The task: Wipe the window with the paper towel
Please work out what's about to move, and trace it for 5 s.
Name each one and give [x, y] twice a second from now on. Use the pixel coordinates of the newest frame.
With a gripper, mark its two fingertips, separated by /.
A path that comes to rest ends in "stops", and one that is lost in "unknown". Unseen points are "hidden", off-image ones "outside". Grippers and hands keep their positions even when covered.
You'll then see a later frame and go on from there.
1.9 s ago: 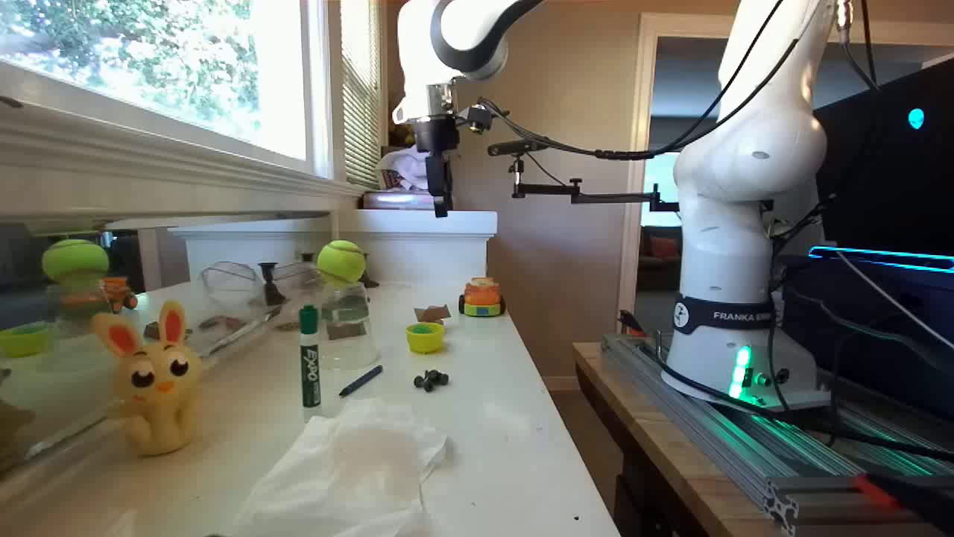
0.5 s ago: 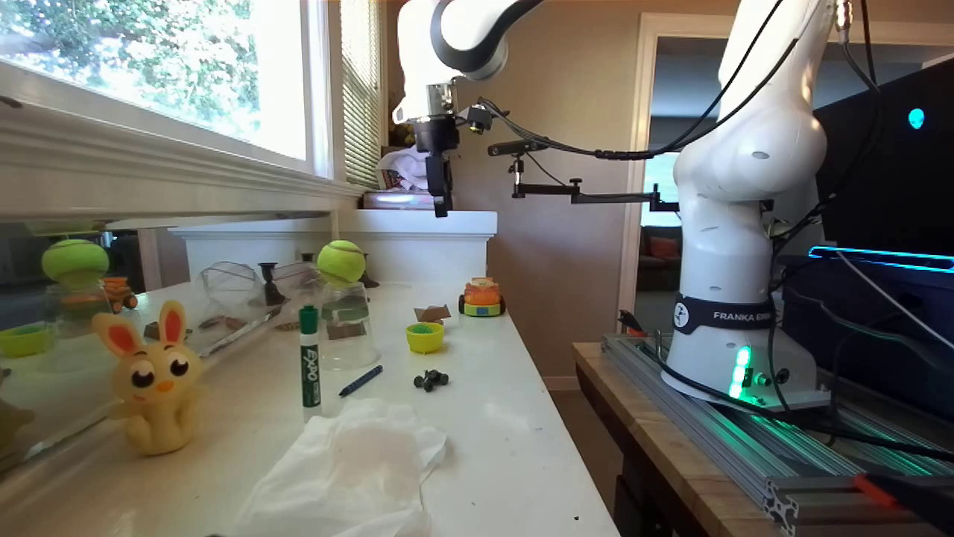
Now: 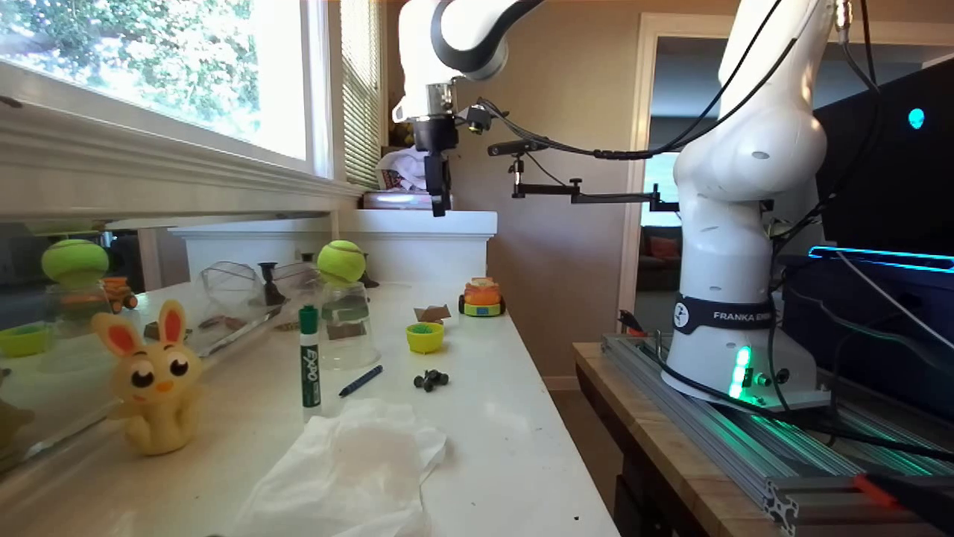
gripper: [445, 209]/[439, 216] [407, 210]/[406, 216] [392, 228]/[399, 232] [390, 232]/[400, 236] [368, 266]/[395, 270] [371, 288]/[398, 288] [363, 301]/[371, 299] [337, 301]/[331, 304] [336, 302]/[331, 306] [383, 342]/[378, 371] [383, 382]/[351, 432]

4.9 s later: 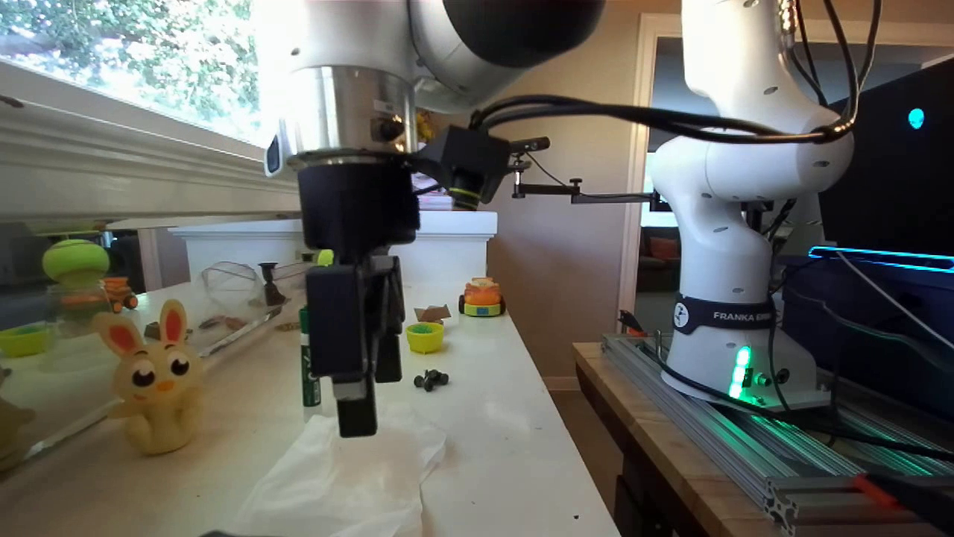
white paper towel: [346, 477] [346, 477] [346, 477] [344, 480] [346, 481] [322, 406] [279, 283] [237, 160] [213, 91] [208, 59] [198, 31]
gripper: [387, 380]/[361, 430] [375, 381]/[338, 431] [367, 401]/[331, 457] [352, 441]/[326, 492] [329, 469]/[321, 484] [365, 425]/[365, 427] [297, 275]/[296, 275] [250, 145]/[249, 145] [226, 76]/[224, 76] [221, 49]/[219, 48] [219, 38]/[217, 38]

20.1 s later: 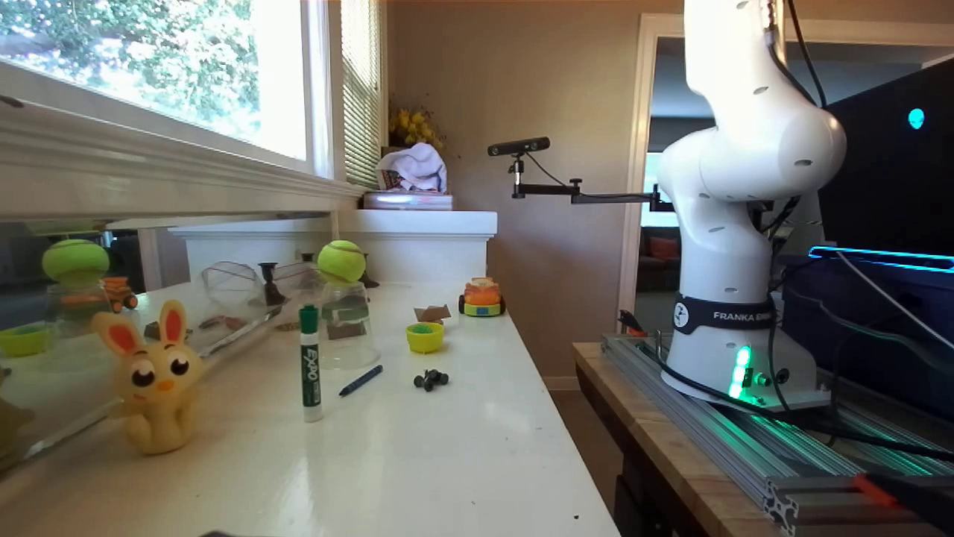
white paper towel: hidden hidden hidden hidden [218, 12] [243, 82] [245, 166] [274, 241] [286, 257] stops
gripper: outside outside outside outside outside [248, 74]/[248, 74] [242, 149]/[242, 149] [289, 239]/[290, 239] stops

